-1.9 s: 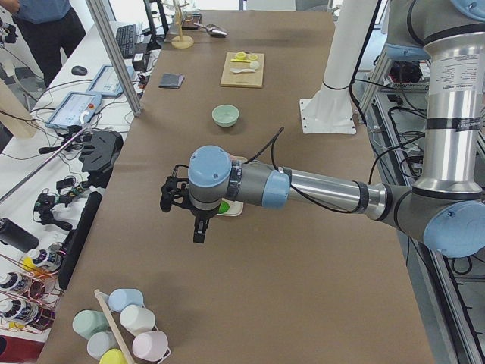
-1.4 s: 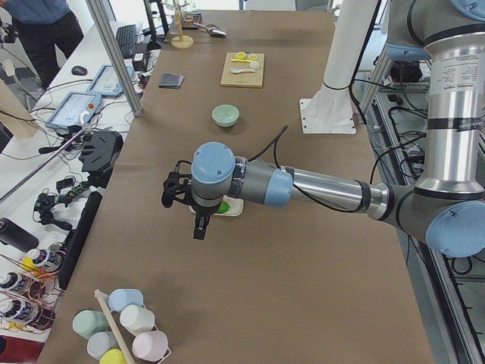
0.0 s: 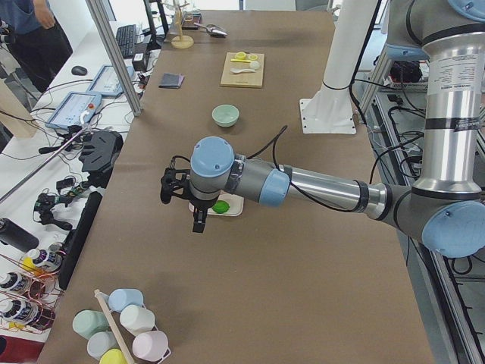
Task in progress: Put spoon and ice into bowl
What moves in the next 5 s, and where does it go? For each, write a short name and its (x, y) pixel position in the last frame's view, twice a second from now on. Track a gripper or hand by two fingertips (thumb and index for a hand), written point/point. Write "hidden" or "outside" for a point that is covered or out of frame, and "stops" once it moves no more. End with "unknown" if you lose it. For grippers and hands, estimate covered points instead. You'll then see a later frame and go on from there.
grabber tool with green handle: (38, 168) (38, 168) (38, 168) (38, 168) (38, 168) (38, 168) (38, 168) (38, 168) (31, 151) (32, 118) (53, 48)
human hand on the left: (54, 20)/(52, 27) (60, 13)/(58, 20) (66, 17)/(64, 23) (54, 30)/(52, 37) (37, 46)/(37, 52) (24, 62)/(25, 68) (51, 82)/(52, 89) (79, 103)/(79, 110) (75, 89)/(72, 95) (68, 66)/(64, 72) (61, 29)/(60, 34)
robot's left gripper: (197, 226)/(201, 198) (202, 215)/(207, 188) (203, 191)/(210, 169) (202, 177)/(212, 160) (210, 177)/(220, 164) (213, 184)/(222, 174) (214, 185)/(222, 176) (214, 187)/(222, 179) (215, 188)/(222, 180) (217, 186)/(221, 181) (217, 184)/(220, 181)
robot's right gripper: (242, 0)/outside (240, 2)/outside (239, 4)/outside (237, 9)/(236, 5) (236, 16)/(235, 12) (238, 21)/(236, 17) (238, 23)/(237, 20) stops

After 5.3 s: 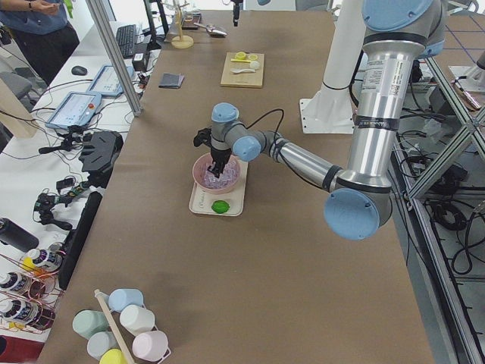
white spoon: (242, 71) (242, 71) (242, 71) (242, 71) (242, 71) (242, 71) (242, 71) (242, 71) (240, 71) (237, 72) (234, 78)
clear ice cube: (214, 174) (215, 155) (215, 138) (214, 121) (216, 115) (219, 113) (221, 115) (224, 118) hidden hidden hidden
grabber tool with green handle: (67, 4) (60, 3) (50, 4) (37, 7) (48, 19) (68, 35) (72, 40) (74, 43) (75, 46) (77, 49) (77, 50)
human hand on the left: (56, 5)/(58, 10) (33, 6)/(35, 11) (22, 10)/(25, 15) (18, 14)/(21, 20) (31, 29)/(33, 36) (51, 49)/(51, 56) (59, 43)/(59, 51) (65, 32)/(64, 39) outside outside outside
human hand on the right: outside outside outside outside outside (88, 21)/(92, 25) (89, 24)/(94, 28) (91, 27)/(95, 31) stops
robot's left gripper: (217, 177)/(220, 174) (215, 156)/(218, 153) (210, 134)/(212, 131) (213, 120)/(215, 116) (216, 114)/(218, 111) (220, 113)/(221, 110) (221, 113)/(223, 109) (225, 114)/(227, 110) (224, 115)/(228, 108) (221, 120)/(227, 108) (215, 141)/(223, 129)
robot's right gripper: (236, 26)/(235, 23) (231, 38)/(231, 33) (233, 50)/(233, 45) (240, 60)/(240, 54) (246, 68)/(245, 61) (247, 71)/(246, 65) (249, 73)/(248, 68) (249, 72)/(249, 70) (249, 72)/(249, 70) (245, 73)/(244, 72) (240, 79)/(239, 77)

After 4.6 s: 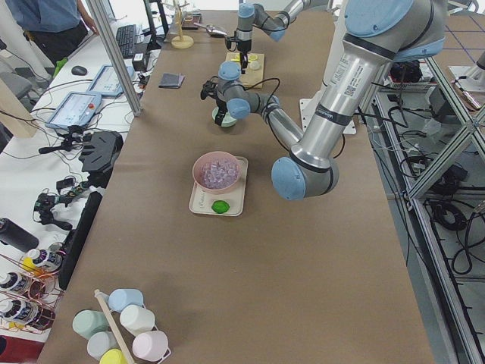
white spoon: (236, 73) (233, 80) (229, 86) (227, 94) (224, 103) (225, 108) (228, 113) stops
grabber tool with green handle: (77, 50) (77, 50) (77, 50) (77, 50) (77, 50) (77, 50) (77, 50) (74, 48) (71, 45) stops
robot's left gripper: (219, 124)/(225, 112) (213, 149)/(222, 136) (210, 163)/(221, 149) (209, 167)/(220, 152) (204, 172)/(215, 157) (201, 173)/(212, 158) (194, 176)/(205, 160) (184, 190)/(196, 171) (195, 236)/(206, 213) (209, 261)/(217, 234) (217, 267)/(223, 240)
robot's right gripper: (243, 74)/(242, 73) (239, 81)/(239, 80) (238, 89)/(236, 88) (234, 97)/(233, 95) (231, 103)/(229, 101) (234, 107)/(229, 101) (236, 100)/(228, 90) (227, 70)/(222, 61) (222, 39)/(219, 31) (228, 21)/(225, 13) (236, 15)/(235, 8)

